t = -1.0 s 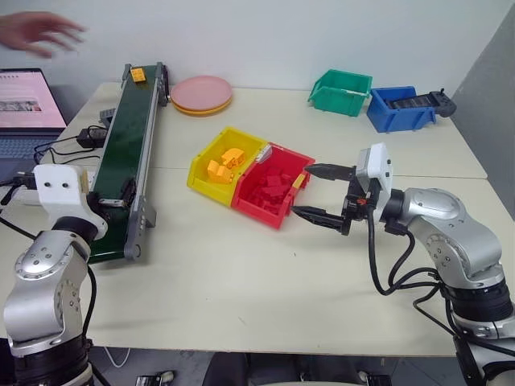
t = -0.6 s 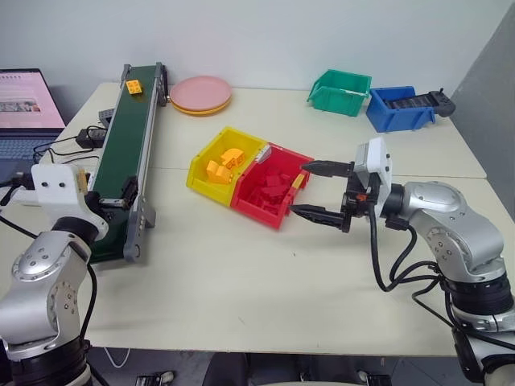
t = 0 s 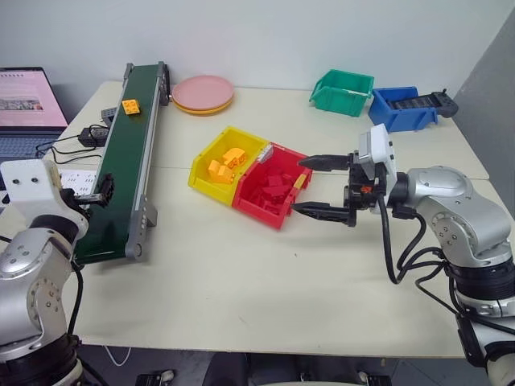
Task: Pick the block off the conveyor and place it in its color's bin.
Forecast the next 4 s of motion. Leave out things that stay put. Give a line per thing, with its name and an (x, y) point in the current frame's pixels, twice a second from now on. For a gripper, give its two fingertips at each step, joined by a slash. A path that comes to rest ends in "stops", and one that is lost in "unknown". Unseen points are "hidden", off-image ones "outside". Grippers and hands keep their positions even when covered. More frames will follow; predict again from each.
yellow-orange toy block: (131, 107) (125, 127) (118, 151) (112, 179) (113, 203) (144, 156) (205, 152) (215, 164) (214, 164)
left gripper: (47, 177)/(109, 175) (53, 174)/(115, 173) (60, 170)/(117, 169) (80, 177)/(134, 176) (98, 198)/(128, 197) (132, 153)/(158, 152) (193, 140)/(221, 147) (193, 134)/(236, 148) (185, 140)/(230, 157)
right gripper: (297, 162)/(291, 207) (296, 166)/(292, 211) (295, 173)/(291, 218) (294, 177)/(292, 223) (298, 175)/(295, 221) (298, 171)/(295, 216) (310, 161)/(302, 206) (315, 164)/(304, 208) (316, 162)/(305, 206)

